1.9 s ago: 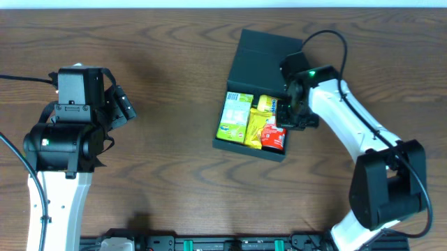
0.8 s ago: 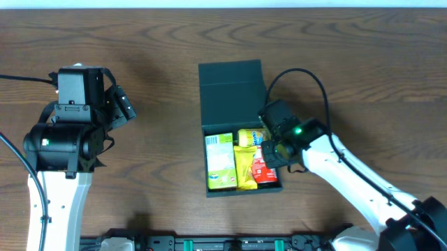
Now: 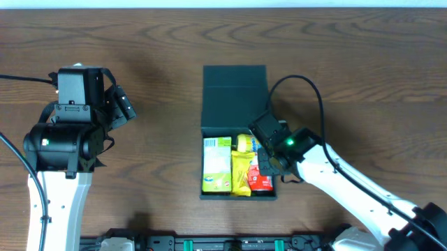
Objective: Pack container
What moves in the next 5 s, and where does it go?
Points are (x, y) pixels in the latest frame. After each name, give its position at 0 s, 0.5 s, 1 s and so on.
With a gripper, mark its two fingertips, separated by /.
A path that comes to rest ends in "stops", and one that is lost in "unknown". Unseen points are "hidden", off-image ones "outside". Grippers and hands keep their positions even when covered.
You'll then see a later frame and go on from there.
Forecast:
robot's right gripper: (275, 166)/(275, 166) (273, 172)/(280, 172) (264, 146)/(278, 144) (317, 113)/(317, 113) (294, 135)/(294, 135) (291, 135)/(291, 135) (299, 133)/(299, 133) (295, 133)/(295, 133) (291, 131)/(291, 131) (275, 119)/(275, 119) (265, 104)/(265, 104)

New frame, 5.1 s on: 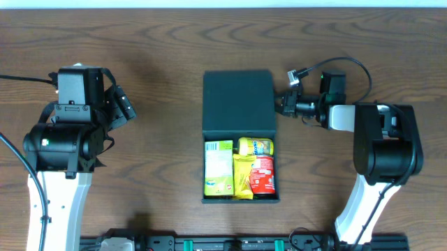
dark green lidded box: (240, 137) (239, 132) (242, 158) (240, 168) (240, 168) (240, 168) (240, 168) (240, 166) (239, 154) (233, 135) (222, 116)
robot's right gripper: (264, 101)/(264, 101) (263, 92)/(263, 92) (269, 85)/(269, 85) (276, 102)/(276, 102) (275, 111)/(275, 111) (272, 156)/(272, 156) (258, 211)/(258, 211) (239, 220)/(239, 220) (242, 201)/(242, 201) (228, 175)/(228, 175) (209, 150)/(209, 150)

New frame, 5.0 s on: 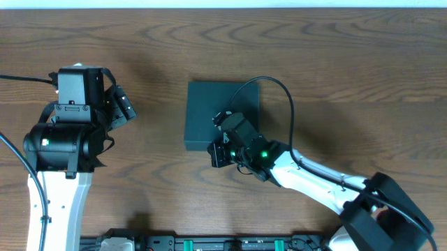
dark green lidded box: (222, 116) (225, 105) (226, 96) (226, 92) stops
robot's right gripper: (209, 150)/(209, 150) (215, 136)/(215, 136) (219, 124)/(219, 124) (220, 118)/(220, 118) (220, 117)/(220, 117) (288, 83)/(288, 83) (318, 98)/(361, 85) (315, 121)/(360, 108) (314, 126)/(356, 115) (325, 122)/(368, 116) (329, 128)/(373, 124)

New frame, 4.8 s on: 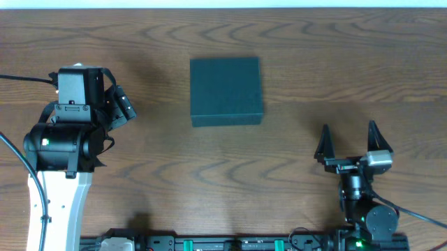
robot's left gripper: (78, 116)/(117, 99) (78, 116)/(117, 99) (78, 116)/(117, 99) (78, 116)/(117, 99) (77, 127)/(120, 111) (45, 111)/(94, 99) (70, 110)/(124, 111) (85, 129)/(130, 127) (93, 132)/(135, 132) (102, 139)/(140, 139) (104, 140)/(142, 139)
robot's right gripper: (327, 125)/(369, 121) (329, 129)/(372, 126) (317, 137)/(355, 136) stops

